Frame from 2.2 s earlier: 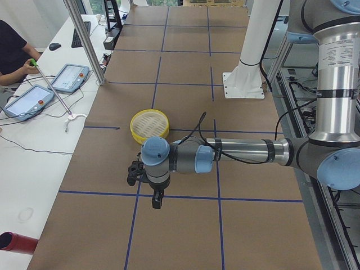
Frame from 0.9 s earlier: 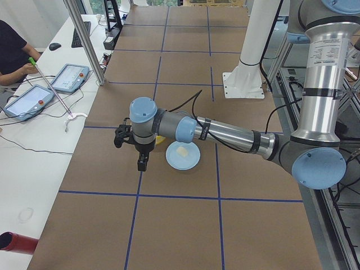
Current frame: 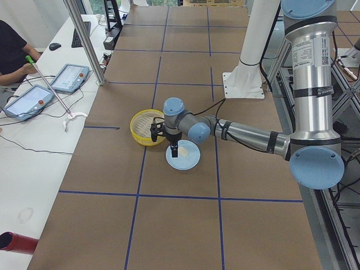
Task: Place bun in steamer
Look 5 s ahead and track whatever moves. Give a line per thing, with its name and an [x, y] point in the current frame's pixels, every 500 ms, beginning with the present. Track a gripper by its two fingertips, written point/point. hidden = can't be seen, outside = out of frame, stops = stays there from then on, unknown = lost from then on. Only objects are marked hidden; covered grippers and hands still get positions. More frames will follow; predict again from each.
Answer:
pale steamed bun: [182, 152] [182, 152] [182, 152] [182, 152] [182, 152] [182, 152] [182, 152] [180, 151] [171, 145] [161, 135] [151, 117]
robot's left gripper: [174, 157]/[173, 142] [182, 155]/[181, 142] [182, 157]/[181, 144] [182, 158]/[181, 145] [182, 158]/[182, 145] [182, 158]/[182, 148] [182, 154]/[182, 151] [182, 153]/[182, 152] [176, 148]/[176, 147] [159, 136]/[159, 134] [151, 117]/[151, 116]

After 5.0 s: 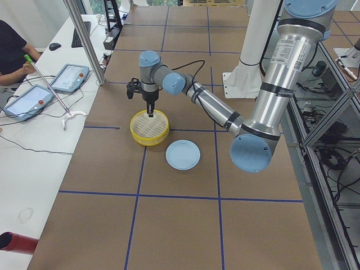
pale steamed bun: [150, 116] [151, 117] [151, 121] [150, 124] [150, 125] [150, 125] hidden hidden hidden hidden [150, 125]
robot's left gripper: [151, 117]/[151, 116] [153, 115]/[153, 113] [152, 122]/[152, 121] [150, 127]/[151, 124] [150, 129]/[151, 119] [148, 124]/[149, 112] [144, 142]/[148, 127] [149, 173]/[155, 155] [150, 188]/[155, 170] [159, 194]/[161, 174] [163, 198]/[166, 177]

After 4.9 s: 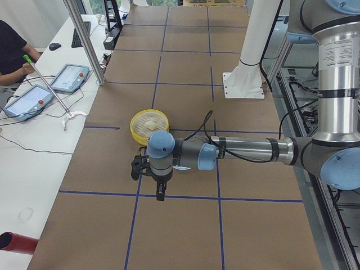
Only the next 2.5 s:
robot's left gripper: [161, 197]/[164, 176] [165, 201]/[169, 180] stops

